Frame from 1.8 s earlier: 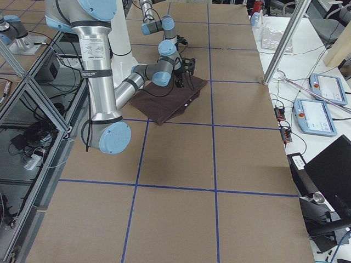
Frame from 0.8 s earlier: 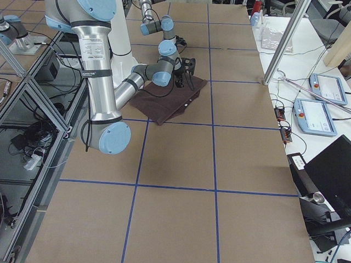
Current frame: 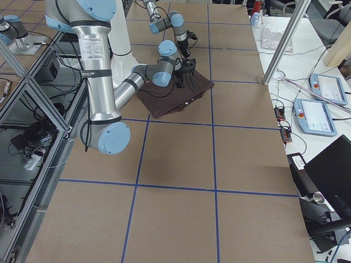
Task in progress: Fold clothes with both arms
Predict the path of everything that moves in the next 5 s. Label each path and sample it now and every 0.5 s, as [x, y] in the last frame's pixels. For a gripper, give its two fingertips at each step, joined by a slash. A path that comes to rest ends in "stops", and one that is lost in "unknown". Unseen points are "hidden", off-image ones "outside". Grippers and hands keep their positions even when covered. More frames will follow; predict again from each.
dark brown shirt: [175, 91] [183, 87] [191, 83] [196, 80] [198, 80] stops
robot's left gripper: [186, 61]/[186, 61] [205, 57]/[205, 57] [222, 62]/[223, 62] [230, 65]/[230, 65] [231, 63]/[231, 64] [230, 60]/[233, 63] [222, 54]/[225, 58] [217, 49]/[220, 53] stops
robot's right gripper: [186, 74]/[183, 87] [186, 73]/[183, 86] [186, 73]/[183, 87] [186, 74]/[183, 87] [186, 74]/[183, 87] [186, 77]/[183, 90] [185, 80]/[184, 91] [176, 82]/[177, 90] [170, 81]/[172, 90] [168, 82]/[170, 90] [167, 85]/[168, 92]

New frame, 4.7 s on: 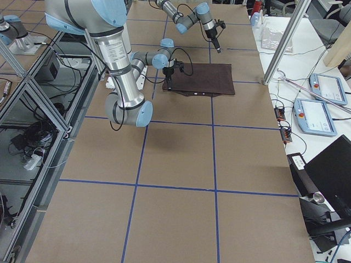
robot's left gripper: [216, 49]/[219, 53] [216, 49]/[219, 53] [216, 49]/[219, 53] [216, 49]/[219, 53] [216, 49]/[219, 53] [215, 49]/[217, 53] [194, 50]/[199, 52] [174, 58]/[180, 61] [168, 60]/[174, 63] stops
robot's right gripper: [168, 83]/[169, 91] [166, 86]/[168, 93] [166, 87]/[167, 94] [167, 89]/[169, 96] [170, 93]/[171, 100] [175, 88]/[176, 96] [179, 77]/[180, 86] [178, 74]/[179, 84] stops

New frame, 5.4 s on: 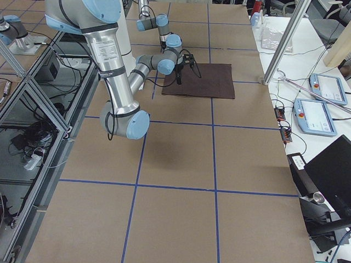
robot's right gripper: [179, 73]/[180, 84] [178, 74]/[176, 85] [173, 79]/[168, 88] [171, 85]/[165, 93] [172, 85]/[166, 93] [171, 88]/[165, 96] [169, 89]/[164, 96] [169, 90]/[164, 96] [168, 89]/[164, 95] [168, 90]/[165, 94] [167, 89]/[167, 89]

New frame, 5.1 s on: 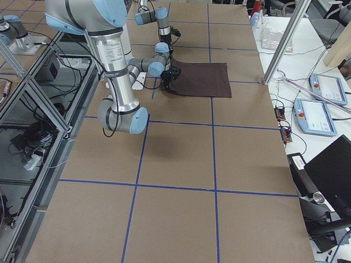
robot's left gripper: [169, 59]/[170, 59] [169, 59]/[170, 59] [169, 59]/[169, 59] [169, 59]/[169, 59] [169, 59]/[170, 59] [170, 59]/[170, 59] [170, 59]/[170, 59] [170, 59]/[170, 59] [169, 58]/[170, 58] [162, 55]/[162, 55] [158, 53]/[158, 53]
robot's right gripper: [167, 89]/[167, 89] [167, 89]/[167, 89] [166, 88]/[166, 89] [168, 85]/[164, 91] [169, 85]/[163, 92] [169, 85]/[163, 93] [167, 87]/[165, 91] [166, 89]/[166, 89] [167, 87]/[166, 87] [162, 80]/[161, 80] [161, 77]/[160, 78]

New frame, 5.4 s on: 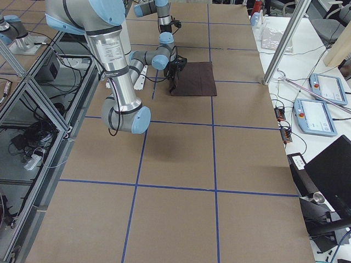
dark brown shirt: [191, 78] [197, 79] stops
robot's left gripper: [171, 52]/[171, 52] [192, 54]/[193, 54] [215, 54]/[217, 57] [219, 48]/[223, 53] [218, 32]/[219, 38] [220, 5]/[217, 11] outside outside/[205, 1] outside stops
robot's right gripper: [174, 79]/[174, 79] [193, 83]/[193, 83] [215, 83]/[212, 88] [225, 80]/[221, 90] [232, 92]/[232, 102] [228, 127]/[232, 141] [210, 152]/[214, 169] [201, 159]/[204, 176] [196, 164]/[198, 182] [196, 171]/[195, 190] [198, 172]/[196, 193]

